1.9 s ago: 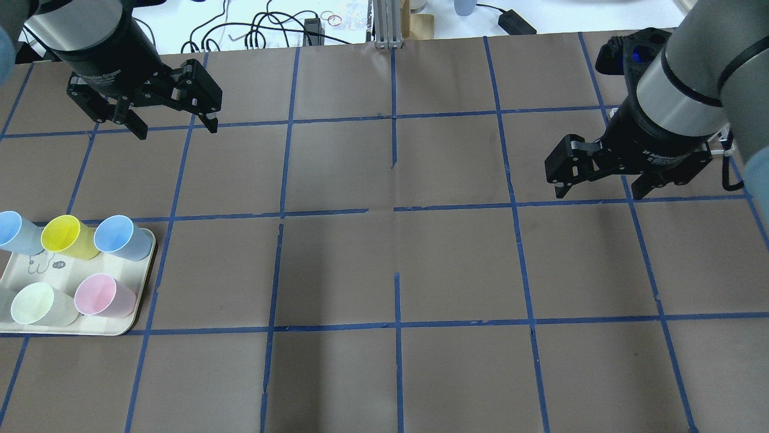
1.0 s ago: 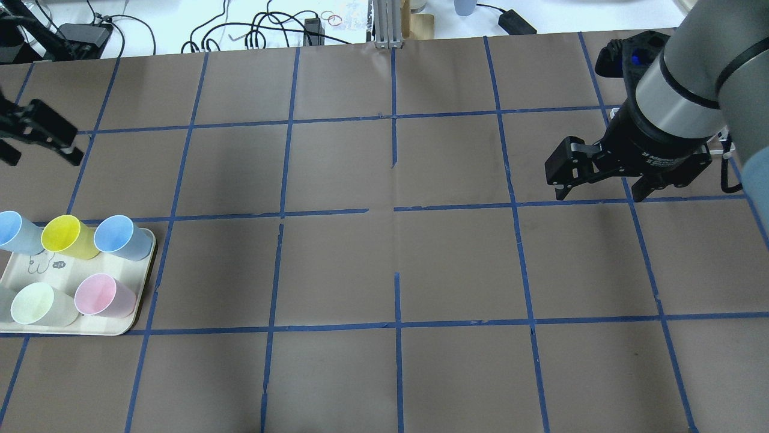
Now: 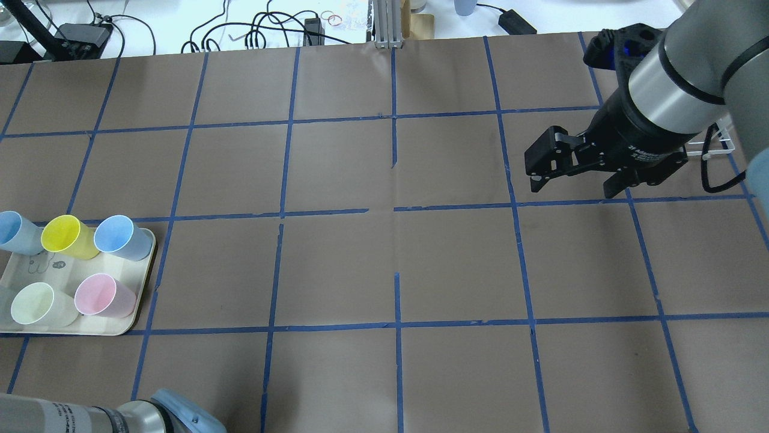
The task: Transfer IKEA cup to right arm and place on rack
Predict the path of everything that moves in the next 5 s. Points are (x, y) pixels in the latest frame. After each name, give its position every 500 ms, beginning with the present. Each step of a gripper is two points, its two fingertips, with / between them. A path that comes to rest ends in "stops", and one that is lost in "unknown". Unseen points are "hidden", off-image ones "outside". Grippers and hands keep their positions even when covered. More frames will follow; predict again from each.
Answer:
pale grey plastic cup: (2, 308) (2, 308) (2, 308) (2, 308) (2, 308) (2, 308) hidden hidden hidden (185, 99) (266, 103)
robot's left gripper: outside outside outside outside outside outside outside outside (42, 158)/(43, 158) (180, 115)/(180, 114) (262, 129)/(261, 127)
robot's right gripper: (538, 186)/(605, 192) (464, 160)/(519, 182) (432, 123)/(477, 161) (418, 108)/(455, 156) (404, 97)/(429, 155) (404, 82)/(416, 142) (405, 83)/(413, 146) (412, 60)/(413, 130) (416, 50)/(412, 119) stops

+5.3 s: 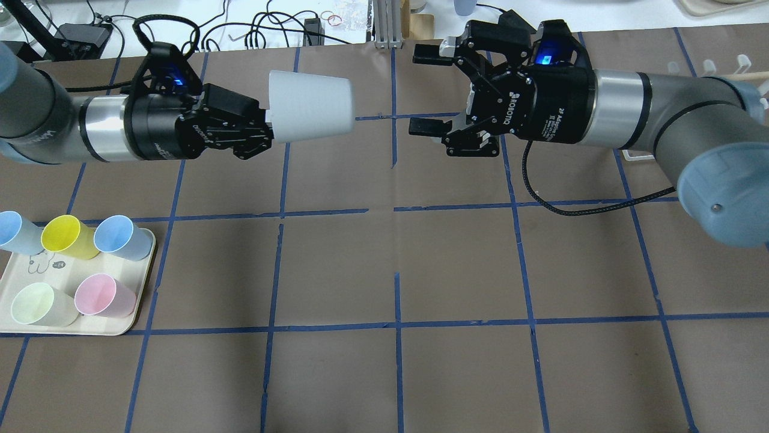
pale grey plastic cup: (310, 106) (337, 109) (346, 108) (347, 107) (348, 107) (348, 107) (348, 107) (365, 98) (388, 88) (462, 107) (538, 128)
robot's left gripper: (305, 125)/(304, 124) (331, 129)/(331, 127) (338, 127)/(338, 126) (339, 127)/(338, 125) (339, 126)/(338, 125) (339, 127)/(338, 125) (339, 127)/(339, 126) (337, 137)/(330, 111) (313, 128)/(300, 78) (289, 141)/(297, 93) (290, 152)/(325, 127)
robot's right gripper: (413, 57)/(409, 124) (400, 67)/(398, 132) (384, 78)/(385, 141) (370, 85)/(373, 148) (365, 87)/(368, 142) (363, 90)/(365, 137) (364, 91)/(367, 134) (366, 90)/(368, 133) (409, 72)/(410, 114) (474, 81)/(484, 116) (538, 116)/(565, 134)

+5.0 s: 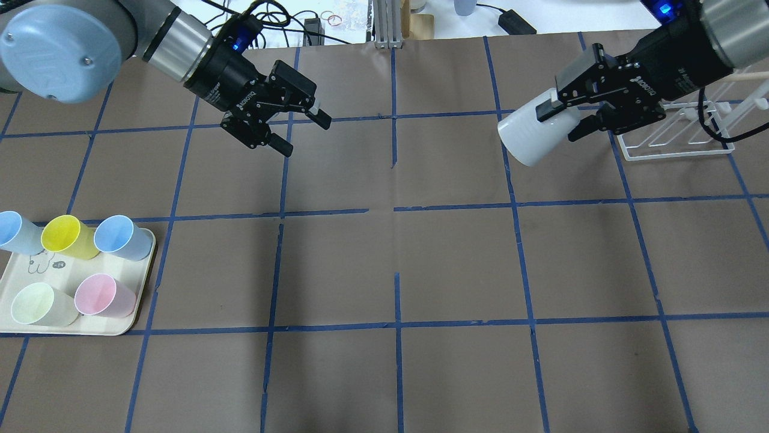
pale grey plastic cup: (537, 127) (607, 129) (652, 112) (686, 101) (693, 104) (700, 106) (695, 113) (687, 122) (681, 127) stops
robot's left gripper: (291, 152)/(326, 126) (211, 126)/(264, 122) (184, 118)/(248, 110) (167, 128)/(232, 121) (160, 126)/(224, 122) (149, 128)/(212, 128) (150, 131)/(213, 131) stops
robot's right gripper: (537, 116)/(564, 134) (606, 124)/(642, 125) (663, 109)/(698, 99) (689, 103)/(720, 91) (695, 106)/(725, 93) (703, 108)/(733, 95) (697, 115)/(726, 103) (687, 124)/(714, 114) (681, 131)/(707, 121) (681, 131)/(712, 120) (703, 121)/(749, 104)

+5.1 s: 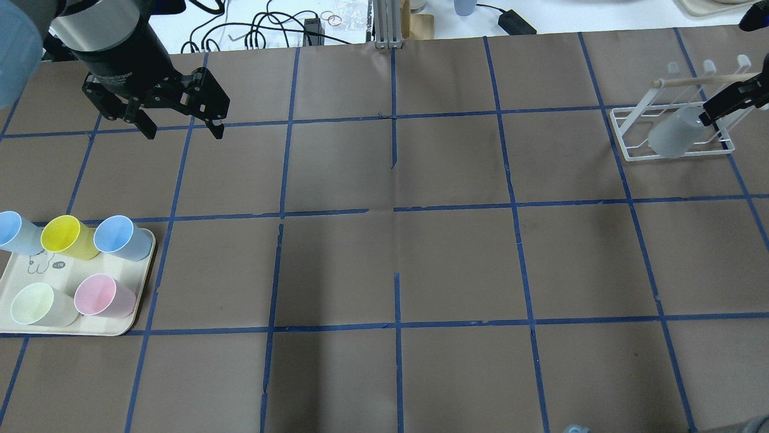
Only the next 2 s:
robot's right gripper: (705, 119)/(754, 104) (663, 128)/(723, 125) (577, 150)/(644, 150) (553, 183)/(621, 182) (553, 188)/(621, 186)

